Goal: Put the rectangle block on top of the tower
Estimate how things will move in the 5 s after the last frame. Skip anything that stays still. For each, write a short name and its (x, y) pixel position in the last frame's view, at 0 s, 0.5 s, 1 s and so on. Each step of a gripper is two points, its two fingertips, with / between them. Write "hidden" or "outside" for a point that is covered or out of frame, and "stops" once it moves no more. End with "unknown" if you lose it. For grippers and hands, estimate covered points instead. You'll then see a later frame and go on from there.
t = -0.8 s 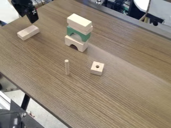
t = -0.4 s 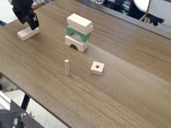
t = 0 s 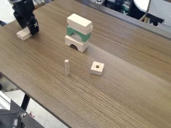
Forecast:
rectangular wooden block: (28, 33) (32, 33) (34, 33) hidden hidden hidden hidden (80, 0) (74, 1) (73, 5) (75, 7)
black robot gripper: (35, 34)/(25, 28) (41, 35)/(31, 28) (44, 35)/(34, 29) outside outside outside outside (81, 0)/(70, 4) (75, 1)/(64, 6) (75, 3)/(64, 9) (76, 5)/(65, 12)

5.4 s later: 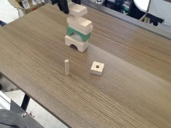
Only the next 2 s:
rectangular wooden block: (76, 10) (78, 13) (81, 14) (83, 16) (82, 17)
black robot gripper: (77, 7)/(67, 14) (79, 10)/(68, 17) (82, 11)/(71, 18) (86, 11)/(71, 19) (89, 10)/(71, 18)

